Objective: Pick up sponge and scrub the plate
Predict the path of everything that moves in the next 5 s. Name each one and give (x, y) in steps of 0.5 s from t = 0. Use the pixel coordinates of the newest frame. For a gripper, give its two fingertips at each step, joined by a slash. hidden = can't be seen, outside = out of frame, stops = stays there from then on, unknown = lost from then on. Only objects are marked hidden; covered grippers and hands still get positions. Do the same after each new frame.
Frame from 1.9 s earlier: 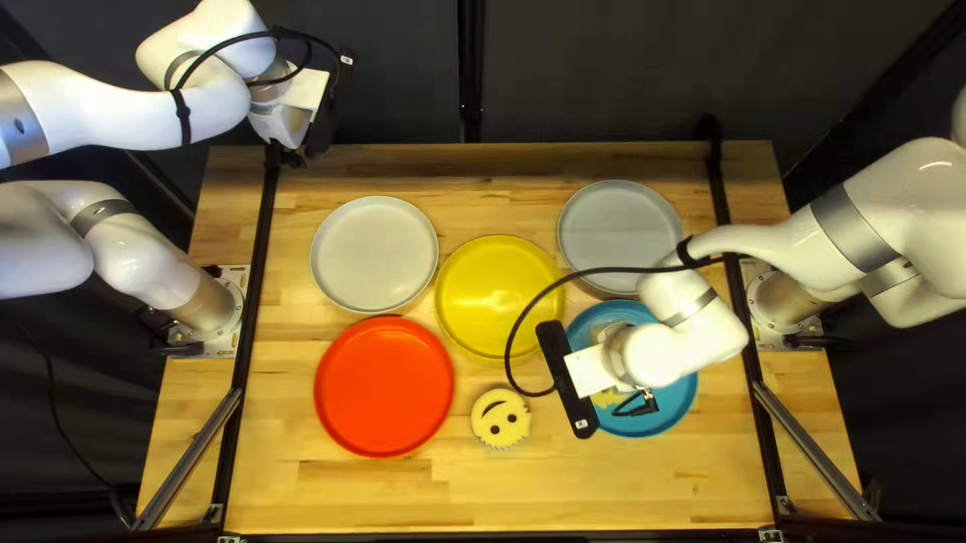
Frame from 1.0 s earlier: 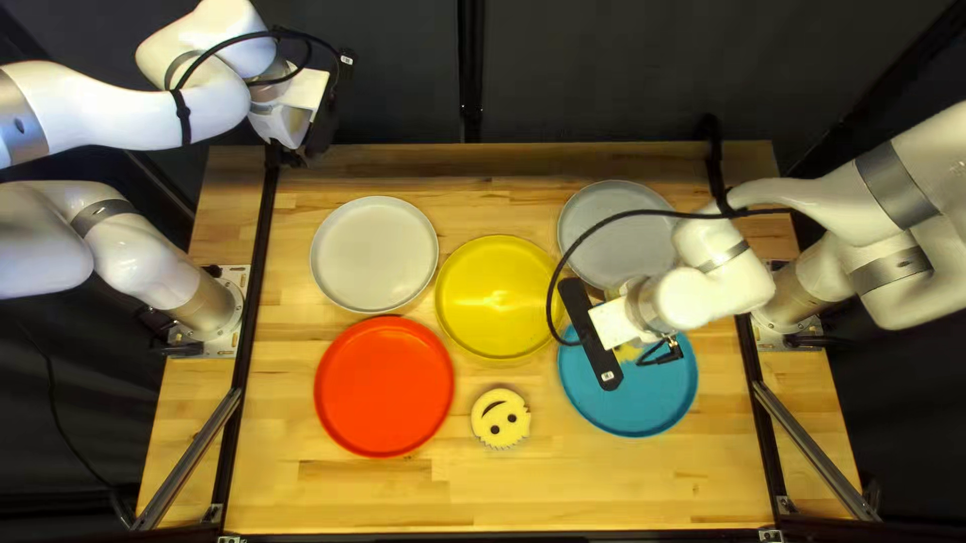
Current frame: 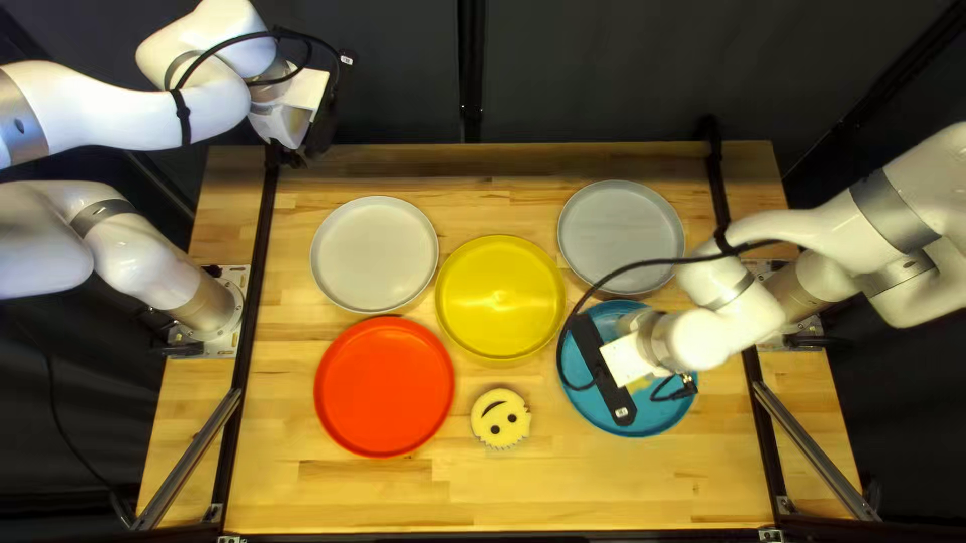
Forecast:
yellow smiley sponge: (634, 365) (637, 335) (638, 334) (638, 332) (642, 336) (648, 342) (652, 343) (651, 338) (654, 359) (641, 373) (614, 379)
robot's right gripper: (626, 343)/(626, 343) (632, 315)/(632, 315) (646, 354)/(646, 354) (642, 333)/(642, 333) (639, 325)/(639, 325) (656, 347)/(656, 347) (639, 316)/(639, 316) (642, 323)/(642, 323) (659, 352)/(659, 352) (622, 352)/(622, 352) (613, 361)/(613, 361)

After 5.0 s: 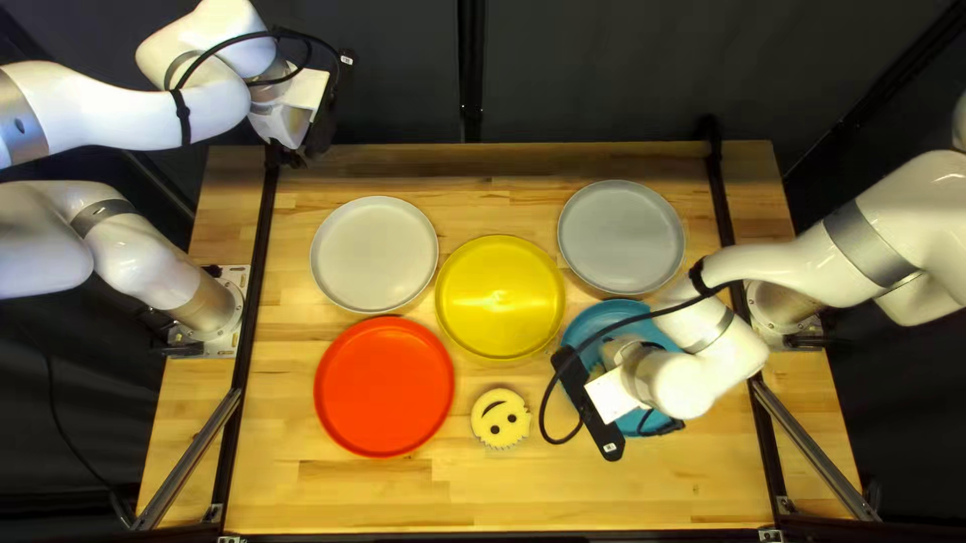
yellow smiley sponge: (614, 379) (628, 375) (634, 370) (632, 365) (640, 360) (635, 354) (622, 346) (640, 339) (635, 336) (621, 329) (639, 334)
robot's right gripper: (613, 361)/(613, 361) (650, 362)/(650, 362) (621, 352)/(621, 352) (600, 347)/(600, 347) (648, 345)/(648, 345) (630, 339)/(630, 339) (601, 332)/(601, 332) (636, 323)/(636, 323) (630, 318)/(630, 318) (607, 311)/(607, 311) (635, 315)/(635, 315)

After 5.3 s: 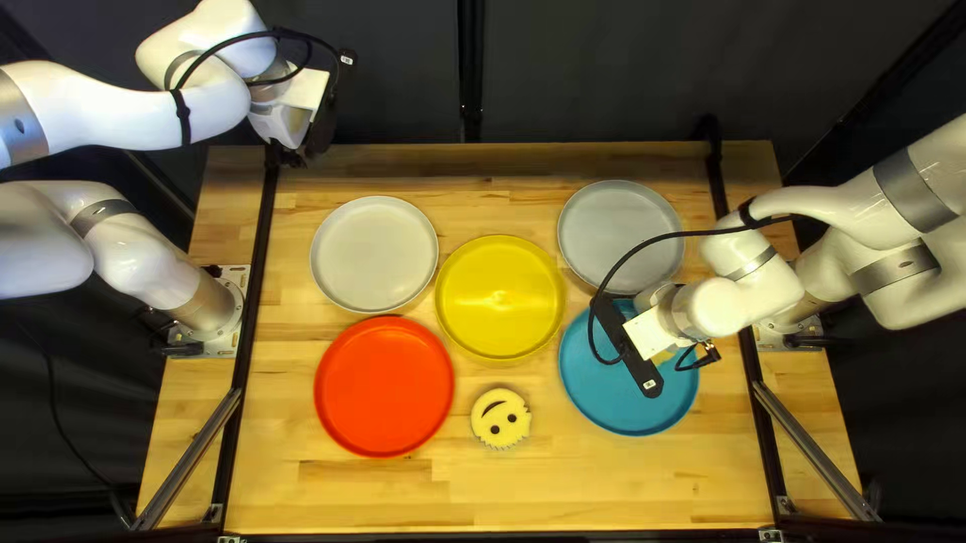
yellow smiley sponge: (649, 336) (648, 341) (647, 346) (646, 351) (633, 354) (620, 357) (613, 360) (610, 363) (609, 369) (619, 364) (614, 345)
robot's right gripper: (646, 319)/(646, 319) (614, 324)/(614, 324) (612, 328)/(612, 328) (642, 337)/(642, 337) (621, 347)/(621, 347) (596, 349)/(596, 349) (635, 347)/(635, 347) (628, 350)/(628, 350) (593, 359)/(593, 359) (624, 372)/(624, 372) (612, 336)/(612, 336)

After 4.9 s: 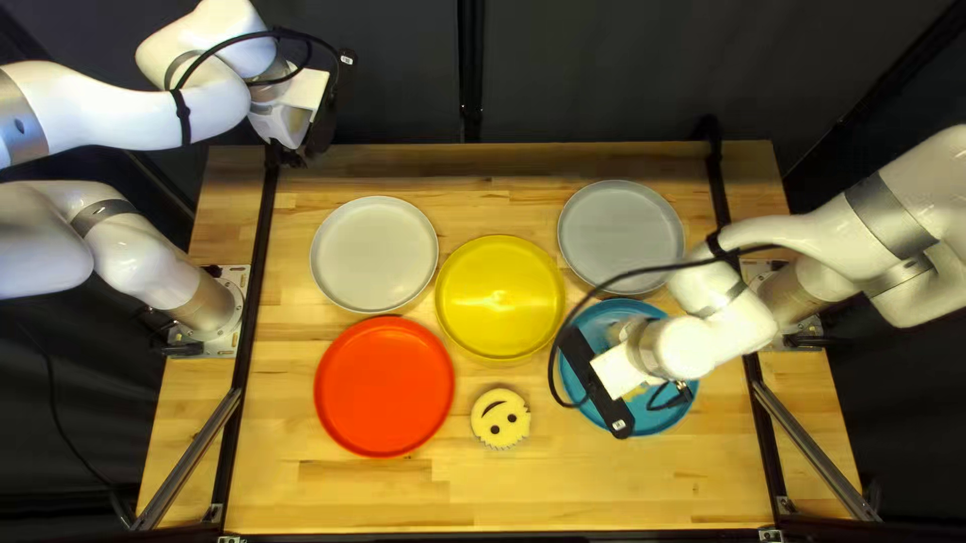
yellow smiley sponge: (625, 353) (580, 322) (551, 303) (545, 302) (510, 301) (486, 293) (482, 288) (480, 299) (480, 295) (480, 291) (484, 277)
robot's right gripper: (620, 348)/(620, 348) (577, 302)/(577, 302) (551, 281)/(551, 281) (544, 279)/(544, 279) (508, 281)/(508, 281) (488, 267)/(488, 267) (487, 270)/(487, 270) (480, 272)/(480, 272) (476, 261)/(476, 261) (480, 280)/(480, 280) (488, 256)/(488, 256)

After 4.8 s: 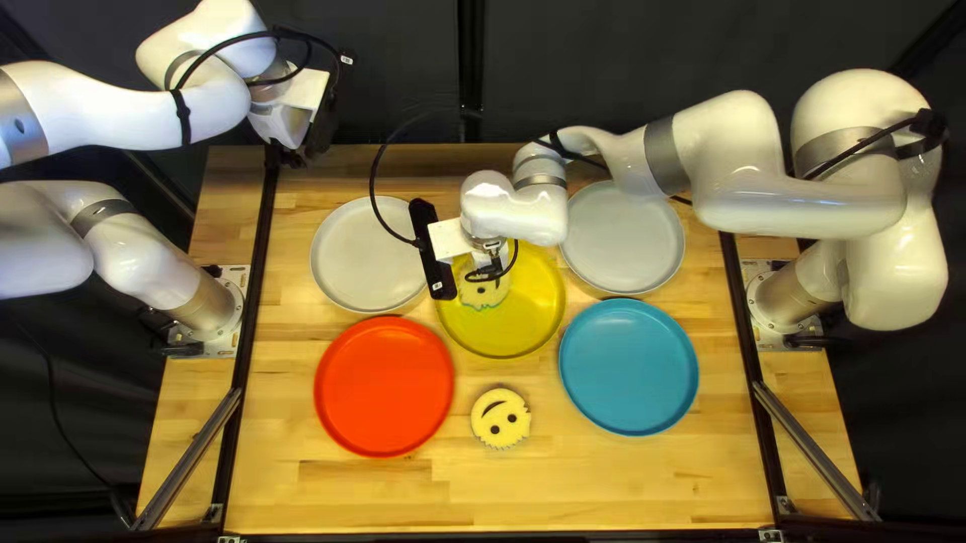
yellow smiley sponge: (481, 282) (489, 275) (491, 296) (494, 284) (498, 272) (507, 293) (509, 279) (507, 277) (512, 298) (509, 281) (506, 270)
robot's right gripper: (485, 262)/(485, 262) (494, 249)/(494, 249) (493, 285)/(493, 285) (495, 255)/(495, 255) (499, 245)/(499, 245) (505, 284)/(505, 284) (509, 260)/(509, 260) (506, 251)/(506, 251) (510, 286)/(510, 286) (507, 256)/(507, 256) (506, 249)/(506, 249)

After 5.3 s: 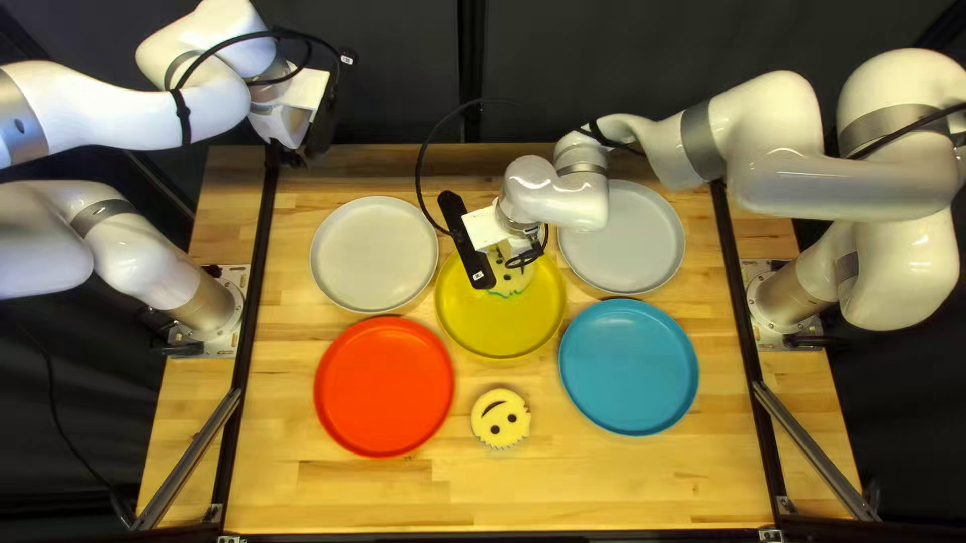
yellow smiley sponge: (507, 270) (517, 295) (518, 289) (524, 282) (529, 293) (522, 278) (523, 279) (529, 300) (511, 274) (508, 281) (505, 289)
robot's right gripper: (508, 250)/(508, 250) (516, 276)/(516, 276) (518, 266)/(518, 266) (525, 252)/(525, 252) (527, 274)/(527, 274) (519, 256)/(519, 256) (518, 255)/(518, 255) (524, 282)/(524, 282) (508, 249)/(508, 249) (508, 262)/(508, 262) (505, 283)/(505, 283)

